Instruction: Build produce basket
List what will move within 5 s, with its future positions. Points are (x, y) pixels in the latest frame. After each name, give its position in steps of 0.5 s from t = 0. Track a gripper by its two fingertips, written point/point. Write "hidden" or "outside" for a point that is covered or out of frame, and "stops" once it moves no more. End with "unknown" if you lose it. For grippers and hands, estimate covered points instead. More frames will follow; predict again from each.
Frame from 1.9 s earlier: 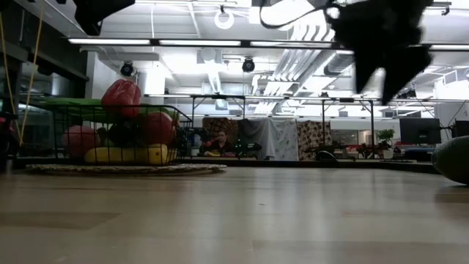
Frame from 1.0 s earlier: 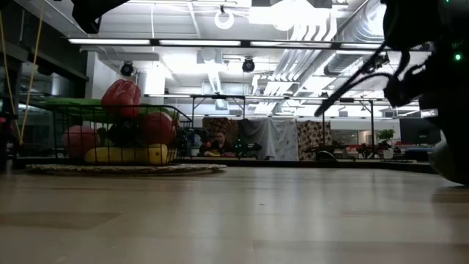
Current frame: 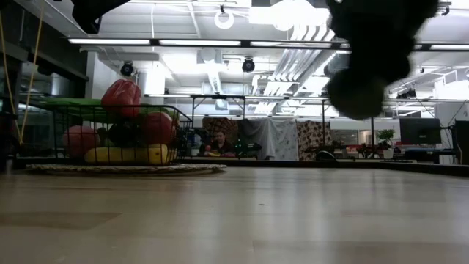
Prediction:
dark green avocado: (356, 92) (234, 99) (213, 100) (191, 101) (169, 103) (168, 109) (170, 114) stops
robot's left gripper: outside outside outside outside outside outside (131, 0)/outside (126, 8)/outside (137, 15)/outside (144, 29)/(137, 7) (130, 31)/(117, 6)
robot's right gripper: (351, 101)/(362, 109) (222, 92)/(235, 106) (172, 77)/(185, 87) (157, 94)/(172, 104) (157, 94)/(172, 105) (156, 101)/(178, 112) (171, 98)/(190, 100) (227, 81)/(241, 82) (267, 46)/(277, 66) (269, 52)/(279, 72) (269, 53)/(279, 72)

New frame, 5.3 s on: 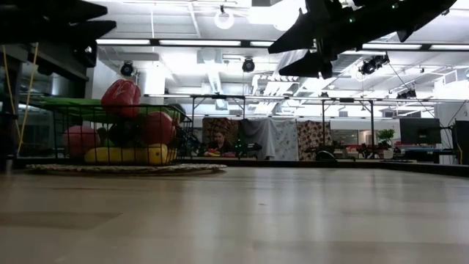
robot's left gripper: (117, 25)/(108, 12) (113, 36)/(113, 36) (113, 42)/(113, 42) stops
robot's right gripper: (269, 53)/(279, 73) (269, 52)/(281, 79) (273, 61)/(286, 85) (329, 96)/(329, 98) (352, 68)/(351, 68) (362, 61)/(362, 61) (362, 71)/(362, 71) stops

